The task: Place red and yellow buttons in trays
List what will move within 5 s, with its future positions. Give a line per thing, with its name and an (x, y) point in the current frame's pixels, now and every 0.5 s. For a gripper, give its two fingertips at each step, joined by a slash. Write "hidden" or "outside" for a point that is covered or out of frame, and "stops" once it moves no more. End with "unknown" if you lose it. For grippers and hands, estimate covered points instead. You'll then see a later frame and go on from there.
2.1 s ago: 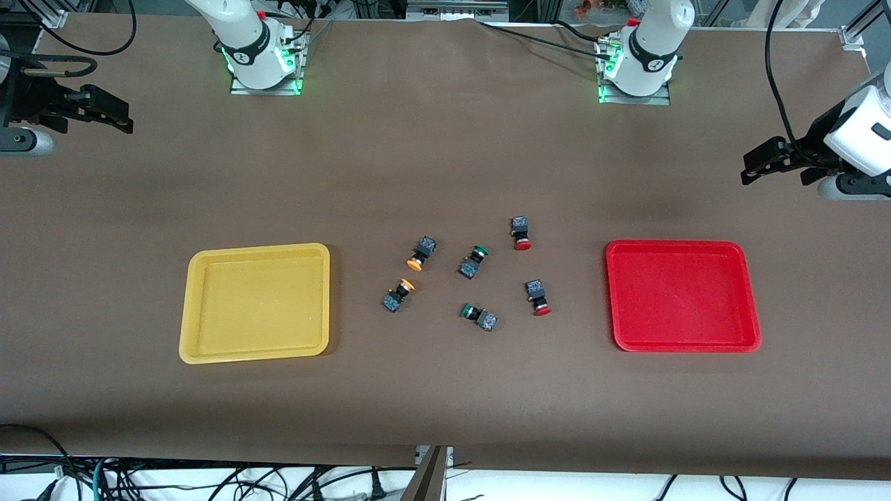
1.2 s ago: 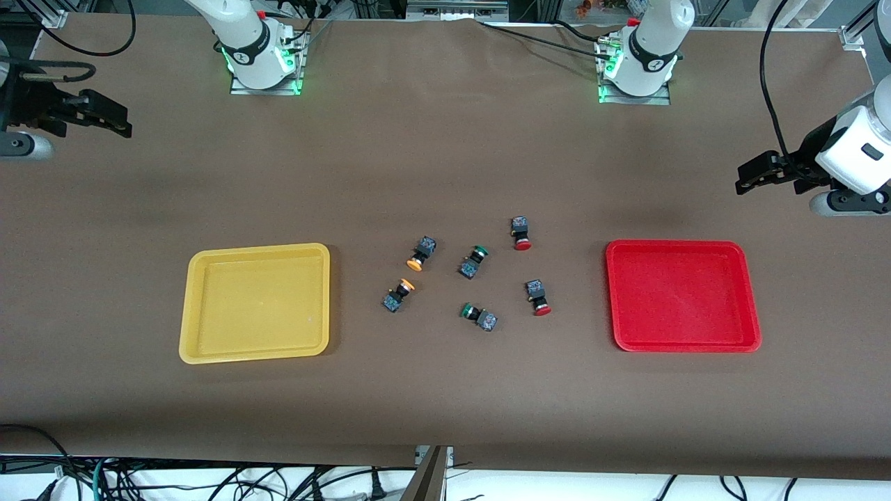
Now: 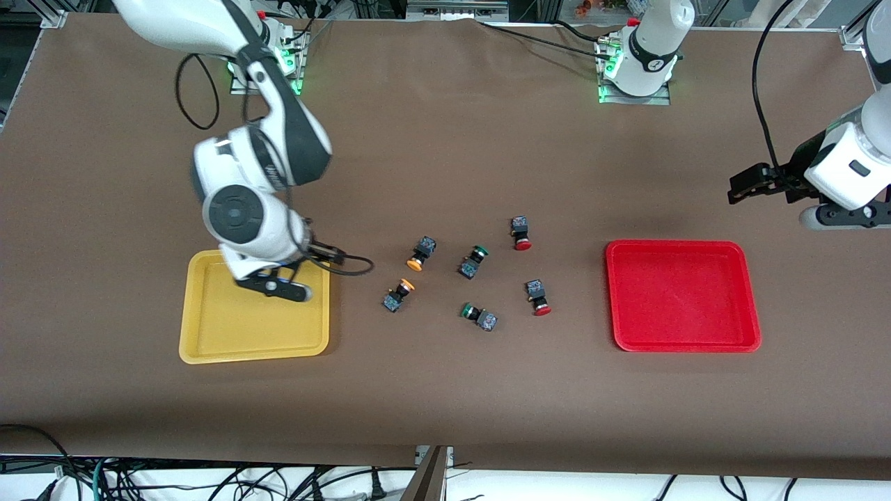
yellow push button: (422, 253) (422, 253) (422, 253) (406, 259) (329, 267) hidden hidden hidden hidden (219, 277) (219, 277)
robot's left gripper: (731, 198)/(784, 197) (699, 220)/(749, 220) (621, 256)/(667, 263) (558, 295)/(600, 299) (535, 297)/(573, 292) (517, 300)/(552, 296) (527, 300)/(543, 298) (594, 275)/(611, 274) (652, 277)/(670, 280) (634, 283)/(649, 287) (624, 277)/(657, 286)
robot's right gripper: (285, 248)/(327, 259) (381, 251)/(413, 270) (403, 246)/(433, 265) (411, 255)/(426, 264) (318, 265)/(334, 270) (226, 276)/(243, 278) (204, 279)/(221, 281) (240, 283)/(279, 289) (345, 279)/(380, 295) (366, 293)/(397, 309) (378, 299)/(393, 306)

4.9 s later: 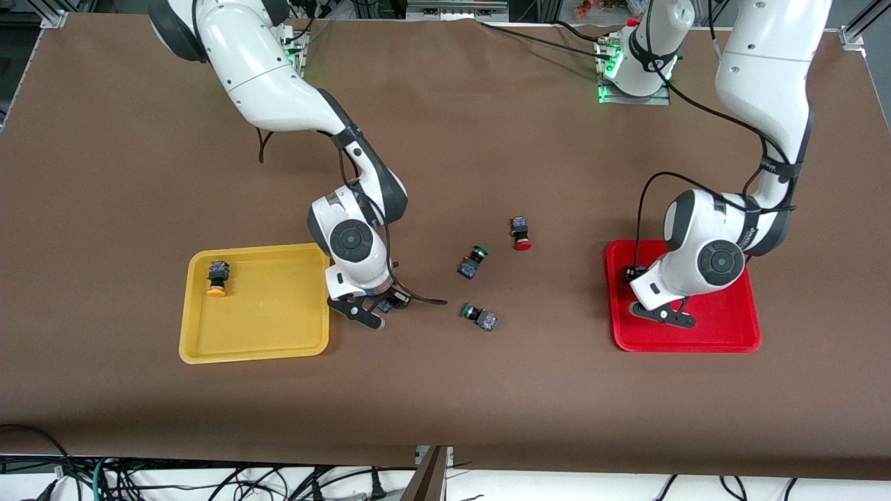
yellow push button: (390, 298) (358, 295) (300, 295) (280, 299) (277, 305) stops
red push button: (521, 232) (521, 232) hidden hidden hidden hidden hidden (682, 284) stops
robot's left gripper: (625, 281)/(654, 288) (560, 243)/(599, 249) (502, 226)/(539, 229) (502, 228)/(536, 229) (513, 232)/(529, 232) (581, 233)/(599, 231) (676, 266)/(695, 267) (678, 281)/(695, 284) (679, 287)/(720, 295) (714, 254)/(766, 262) (733, 218)/(791, 226)
robot's right gripper: (378, 298)/(394, 306) (338, 298)/(355, 304) (276, 301)/(294, 303) (265, 299)/(282, 301) (226, 287)/(267, 288) (152, 255)/(201, 252) (108, 184)/(165, 181) (74, 126)/(137, 122) (86, 122)/(147, 119) stops

